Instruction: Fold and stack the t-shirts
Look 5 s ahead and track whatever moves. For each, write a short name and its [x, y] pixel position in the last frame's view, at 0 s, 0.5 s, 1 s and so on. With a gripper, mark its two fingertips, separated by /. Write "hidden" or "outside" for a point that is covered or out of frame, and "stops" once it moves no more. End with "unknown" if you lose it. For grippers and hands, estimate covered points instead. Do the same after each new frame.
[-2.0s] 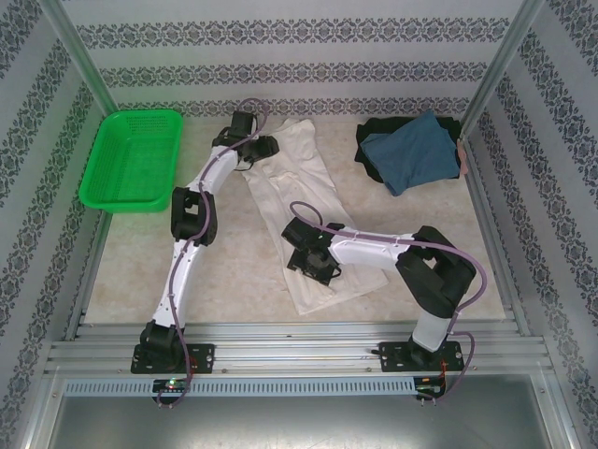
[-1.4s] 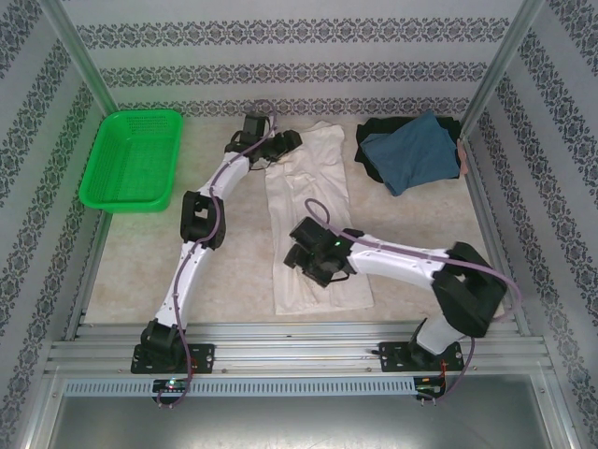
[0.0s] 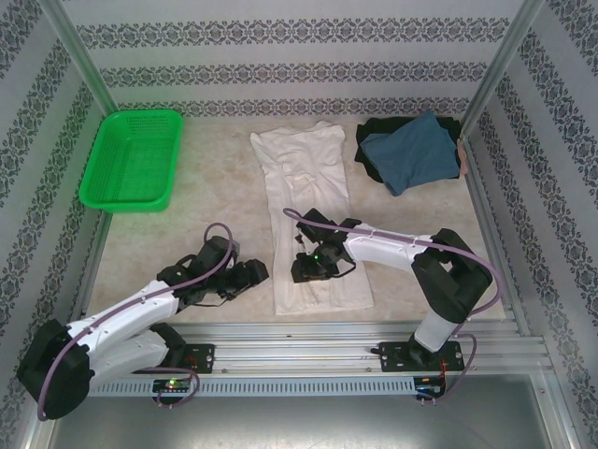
robot's left gripper: [250, 285]/[267, 275] [264, 300]/[280, 292] [265, 302]/[281, 294] [266, 302]/[282, 295] [294, 309]/[308, 300] [287, 315]/[299, 307] [292, 314]/[300, 310] [291, 307]/[292, 307] [284, 306]/[284, 306] [281, 305]/[281, 305] [272, 313]/[273, 313]
robot's right gripper: [297, 280]/[308, 279] [317, 287]/[318, 287] [318, 287]/[331, 289] [364, 286]/[383, 294] [368, 297]/[387, 304] [367, 300]/[383, 305] [364, 300]/[377, 304] [365, 295]/[382, 299] [359, 303]/[375, 306] [362, 301]/[362, 301] [357, 305]/[358, 305]

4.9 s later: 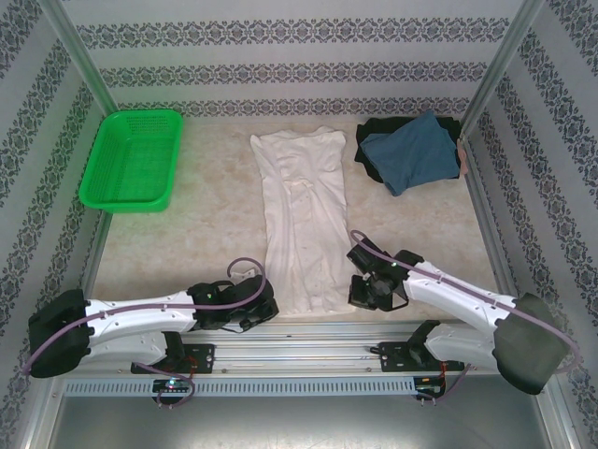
white t-shirt with black print: [304, 221] [302, 207] [301, 198] [301, 193] [301, 190] [301, 189] [302, 189] [302, 189] [302, 189] [299, 199] [296, 211]
robot's left gripper: [274, 310]/[275, 310] [278, 291]/[279, 291] [268, 239]/[269, 239] [266, 211]/[266, 211] [265, 193]/[266, 193] [271, 188]/[271, 188] [268, 168]/[277, 160] [248, 190]/[262, 179] [260, 247]/[273, 233] [271, 243]/[275, 238] [262, 250]/[262, 250]
robot's right gripper: [358, 303]/[358, 303] [350, 288]/[351, 288] [336, 236]/[336, 236] [337, 211]/[337, 211] [340, 201]/[341, 201] [340, 197]/[341, 197] [337, 179]/[346, 185] [343, 191]/[359, 200] [336, 230]/[351, 241] [337, 233]/[342, 237] [340, 241]/[341, 241]

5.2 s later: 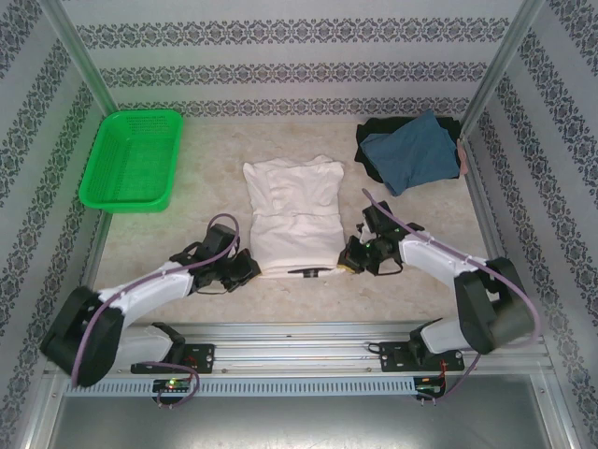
white t-shirt with black print: [295, 216] [296, 231] [295, 227] [296, 217] [295, 214] [295, 208] [295, 202] stops
robot's left gripper: [259, 272]/[259, 272] [252, 291]/[253, 291] [251, 260]/[252, 260] [251, 226]/[251, 225] [252, 206]/[253, 205] [254, 196]/[255, 196] [250, 184]/[258, 174] [235, 129]/[250, 112] [243, 171]/[252, 164] [267, 188]/[272, 185] [261, 188]/[266, 185]
robot's right gripper: [340, 265]/[340, 265] [343, 290]/[344, 290] [344, 259]/[345, 259] [342, 222]/[343, 222] [339, 202]/[340, 202] [336, 195]/[337, 196] [338, 178]/[347, 185] [347, 138]/[358, 146] [333, 177]/[338, 180] [317, 188]/[319, 189] [324, 183]/[324, 184]

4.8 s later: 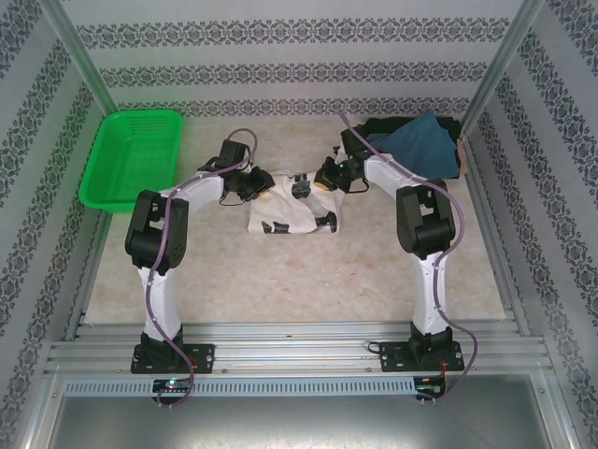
white t-shirt with black print: [295, 202] [298, 197] [298, 197] [298, 197] [297, 197] [295, 197] [294, 197] [325, 174] [364, 146] [389, 142] [400, 146]
robot's left gripper: [268, 188]/[272, 185] [254, 189]/[259, 185] [225, 128]/[239, 117] [216, 148]/[237, 133] [236, 184]/[253, 168] [241, 195]/[258, 179] [236, 176]/[252, 160] [213, 161]/[236, 148] [206, 149]/[231, 138] [196, 143]/[224, 133] [185, 144]/[217, 135]
robot's right gripper: [317, 183]/[318, 183] [324, 178]/[327, 181] [339, 136]/[357, 145] [345, 166]/[373, 176] [324, 192]/[350, 200] [320, 196]/[346, 197] [323, 194]/[323, 194] [349, 155]/[351, 155] [375, 125]/[376, 124] [411, 119]/[413, 118] [425, 122]/[449, 122]

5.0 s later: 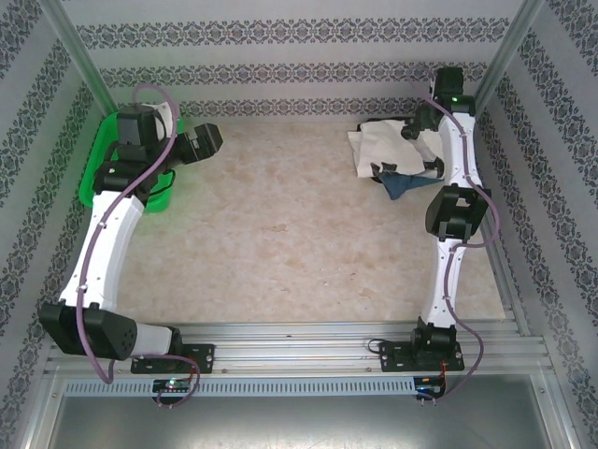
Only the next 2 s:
robot's left gripper: [185, 143]/[216, 135] [158, 180]/[193, 172] [153, 241]/[187, 234] [165, 227]/[197, 222] [173, 207]/[205, 206]
robot's right gripper: [425, 122]/[449, 122] [408, 150]/[444, 155] [381, 235]/[415, 236] [391, 223]/[424, 223] [391, 205]/[423, 207]

